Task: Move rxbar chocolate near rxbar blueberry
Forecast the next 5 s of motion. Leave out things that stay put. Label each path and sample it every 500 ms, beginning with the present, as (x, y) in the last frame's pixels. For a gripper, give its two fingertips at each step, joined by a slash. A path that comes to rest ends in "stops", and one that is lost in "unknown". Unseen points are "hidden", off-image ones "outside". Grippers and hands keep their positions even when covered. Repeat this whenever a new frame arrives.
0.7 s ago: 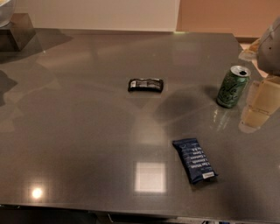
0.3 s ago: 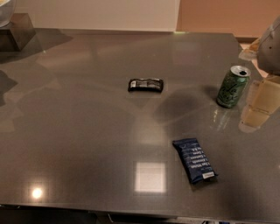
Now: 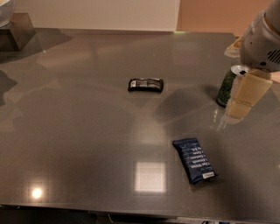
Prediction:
black chocolate rxbar: (146, 85) (146, 85) (146, 85) (146, 85) (146, 85) (146, 85) (146, 85) (146, 85) (145, 86) (146, 88) (151, 91)
robot gripper: (230, 121)/(227, 53) (206, 107)/(205, 51) (186, 96)/(186, 49) (170, 90)/(171, 51) (157, 93)/(159, 57) (152, 96)/(152, 65) (148, 97)/(148, 70) (146, 96)/(146, 74) (146, 94)/(145, 79) (148, 92)/(145, 82) (153, 95)/(149, 84)

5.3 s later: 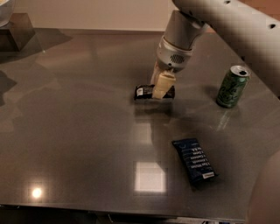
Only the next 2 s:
black chocolate rxbar: (154, 92) (165, 104) (171, 115) (177, 125) (182, 136)
robot gripper: (157, 98)/(152, 86) (167, 110)/(162, 96) (175, 121)/(169, 106) (180, 132)/(174, 116) (185, 143)/(179, 126)

